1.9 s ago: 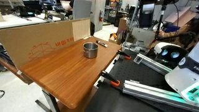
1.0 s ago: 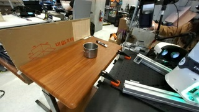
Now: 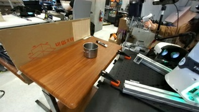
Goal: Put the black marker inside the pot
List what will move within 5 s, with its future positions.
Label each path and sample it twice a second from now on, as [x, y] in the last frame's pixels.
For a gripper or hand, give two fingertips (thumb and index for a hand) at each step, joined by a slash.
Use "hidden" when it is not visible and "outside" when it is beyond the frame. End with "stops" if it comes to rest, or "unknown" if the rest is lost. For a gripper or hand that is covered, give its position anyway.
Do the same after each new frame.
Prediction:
operator's hand: [149, 21]/[144, 23] [148, 23]/[144, 26] [145, 28]/[142, 31] [141, 33]/[137, 36] [141, 39]/[137, 42] [141, 45]/[138, 47] [143, 50]/[140, 52] [144, 53]/[142, 55] [146, 55]/[144, 56] [145, 52]/[143, 54] [145, 45]/[142, 47]
gripper: [137, 17]/[134, 16] [129, 10]/[122, 7] [130, 7]/[125, 2] [126, 7]/[120, 2] [114, 14]/[106, 10] [107, 23]/[98, 21] [103, 31]/[95, 30] [104, 39]/[95, 39] [103, 43]/[96, 44] [100, 43]/[97, 44] [99, 42]/[97, 42]

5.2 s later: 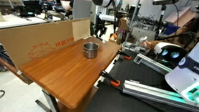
black and white marker: [100, 39] [99, 37] [98, 35] [97, 34] [95, 36] [92, 41] [90, 45] stops
operator's hand: [145, 41]/[142, 43] [145, 41]/[142, 44] [145, 42]/[142, 44] [145, 43]/[142, 45] [144, 45]/[140, 48] [143, 47]/[140, 50] [144, 49]/[140, 51] [143, 46]/[140, 49] [143, 38]/[139, 42] [143, 28]/[140, 32] outside
gripper: [99, 39]/[97, 39] [98, 25]/[95, 25] [93, 25]/[90, 24] [94, 31]/[91, 30] [92, 33]/[90, 32] [89, 37]/[87, 37] [88, 42]/[85, 42] [89, 41]/[81, 41] [89, 40]/[77, 40] [90, 25]/[75, 20] [100, 13]/[85, 1]

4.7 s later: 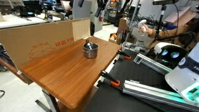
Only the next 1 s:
gripper: [96, 16]/[81, 7] [100, 14]/[85, 2] [100, 14]/[85, 2]

